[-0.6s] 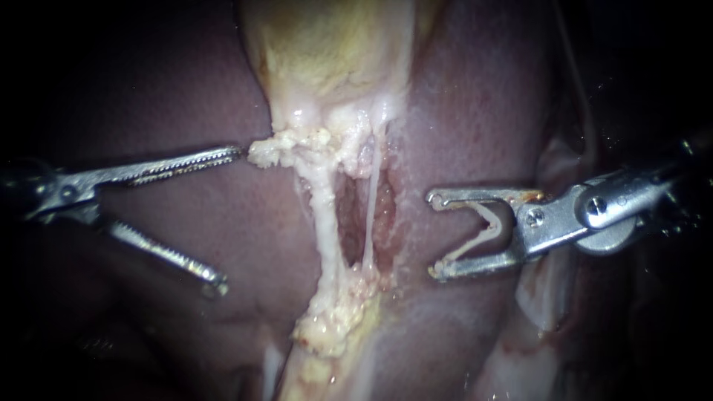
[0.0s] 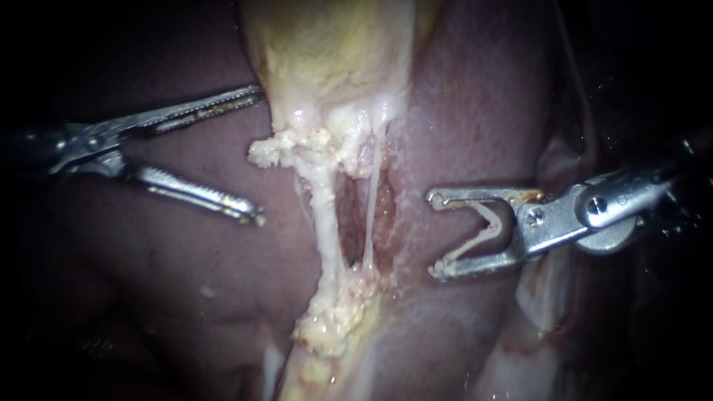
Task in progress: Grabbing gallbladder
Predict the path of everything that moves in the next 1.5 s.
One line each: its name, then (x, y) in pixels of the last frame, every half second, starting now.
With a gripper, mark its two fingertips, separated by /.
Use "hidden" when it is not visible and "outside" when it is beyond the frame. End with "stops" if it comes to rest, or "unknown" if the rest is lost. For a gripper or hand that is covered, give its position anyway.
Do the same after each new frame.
yellow gallbladder: (330, 60) (335, 60) (329, 56) (309, 51)
left gripper: (261, 92)/(261, 219) (284, 105)/(299, 165) (281, 115)/(287, 134) (214, 80)/(217, 97)

